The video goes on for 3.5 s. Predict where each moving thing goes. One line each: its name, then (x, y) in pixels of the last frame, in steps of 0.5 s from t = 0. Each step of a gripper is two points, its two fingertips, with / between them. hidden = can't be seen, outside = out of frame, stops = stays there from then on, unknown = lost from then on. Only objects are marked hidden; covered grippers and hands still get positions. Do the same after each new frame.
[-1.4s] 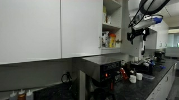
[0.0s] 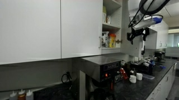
gripper: (144, 41)/(133, 44) (144, 41)/(133, 44) (144, 41)/(133, 44) (143, 40)/(132, 44) (147, 37)/(135, 42) (149, 34)/(137, 39) (154, 29)/(141, 32) (156, 27)/(143, 30)

